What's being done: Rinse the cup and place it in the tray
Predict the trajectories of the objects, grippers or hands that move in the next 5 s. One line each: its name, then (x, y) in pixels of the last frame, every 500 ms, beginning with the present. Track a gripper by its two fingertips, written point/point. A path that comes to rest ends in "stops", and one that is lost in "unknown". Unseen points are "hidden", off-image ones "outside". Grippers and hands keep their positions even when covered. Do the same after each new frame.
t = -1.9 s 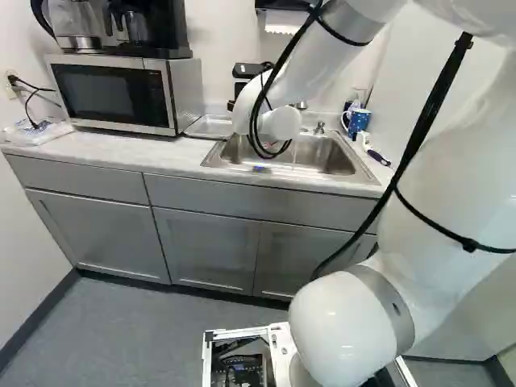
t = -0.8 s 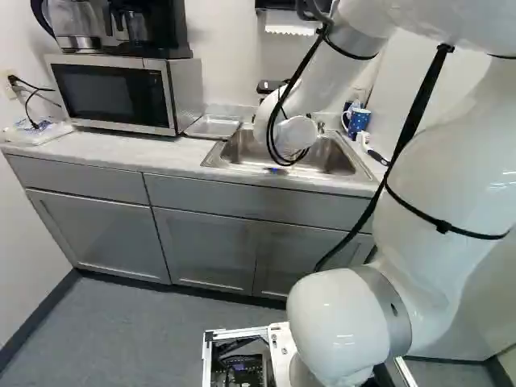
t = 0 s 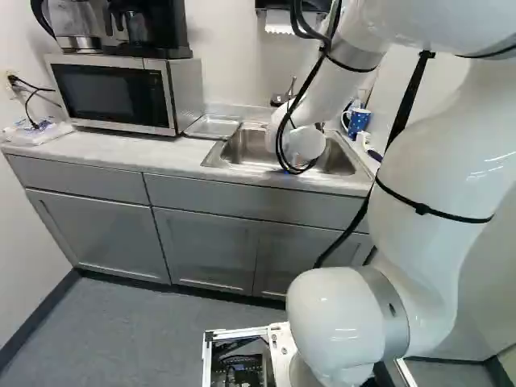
robot gripper: (273, 126)/(294, 127) (277, 127)/(298, 128) (281, 128)/(302, 130) (285, 129)/(306, 131) stops

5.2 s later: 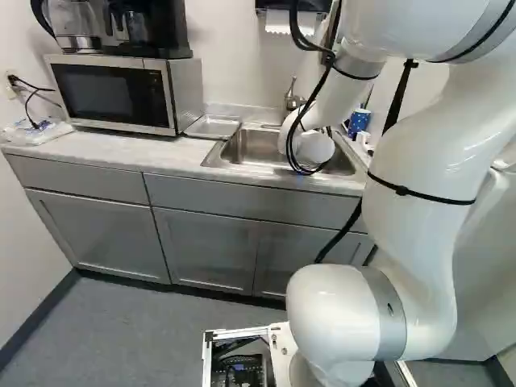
robot gripper: (285, 129)/(306, 131) (285, 129)/(306, 131) (285, 129)/(306, 131) (283, 129)/(304, 131) (276, 129)/(297, 131) (266, 130)/(287, 131) (260, 127)/(281, 128) (256, 120)/(277, 122) (251, 112)/(272, 114) (246, 108)/(267, 110) (246, 106)/(266, 112)

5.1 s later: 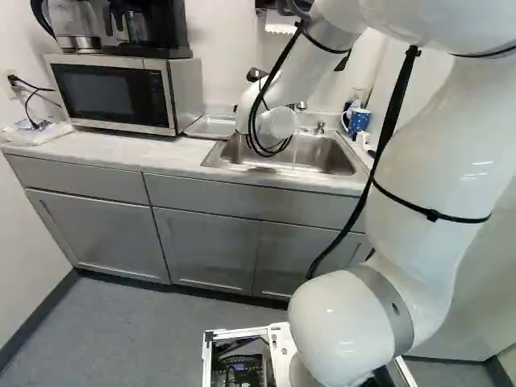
robot gripper: (246, 106)/(266, 112) (248, 103)/(264, 114) (250, 101)/(262, 117) (254, 100)/(259, 118) (257, 99)/(256, 119) (260, 101)/(253, 118) stops

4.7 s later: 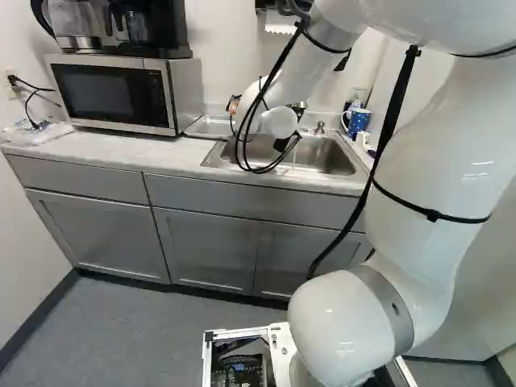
robot gripper: (264, 102)/(249, 116) (262, 101)/(252, 118) (259, 100)/(254, 119) (255, 100)/(257, 119) (252, 101)/(260, 117) (249, 102)/(263, 116) (247, 104)/(265, 114) (246, 106)/(266, 111) (245, 109)/(266, 109) (241, 108)/(262, 108) (231, 107)/(251, 107)

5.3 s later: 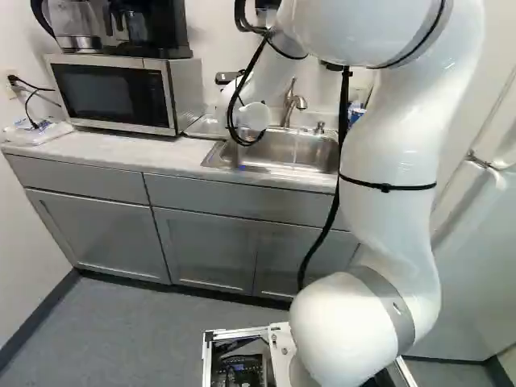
robot gripper: (223, 106)/(244, 106) (215, 105)/(234, 105) (210, 110)/(229, 110) (208, 112)/(231, 112) (206, 108)/(233, 109) (205, 104)/(234, 104) (204, 99)/(235, 100) (204, 92)/(235, 93) (207, 85)/(240, 86) (217, 78)/(249, 79) (227, 72)/(259, 73)

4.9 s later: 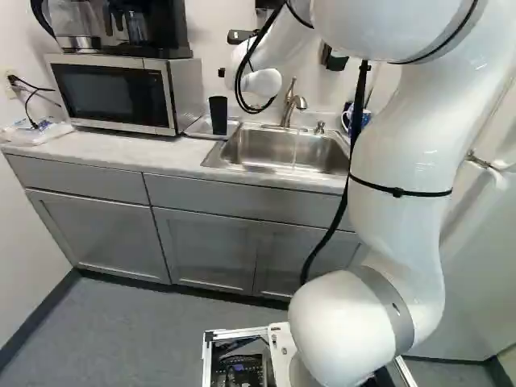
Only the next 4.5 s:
robot gripper: (225, 73)/(257, 74) (236, 69)/(268, 70) (248, 65)/(281, 67) (258, 66)/(290, 68) (262, 68)/(293, 70) (262, 69)/(293, 70) (263, 70)/(293, 71) (263, 71)/(293, 73) stops

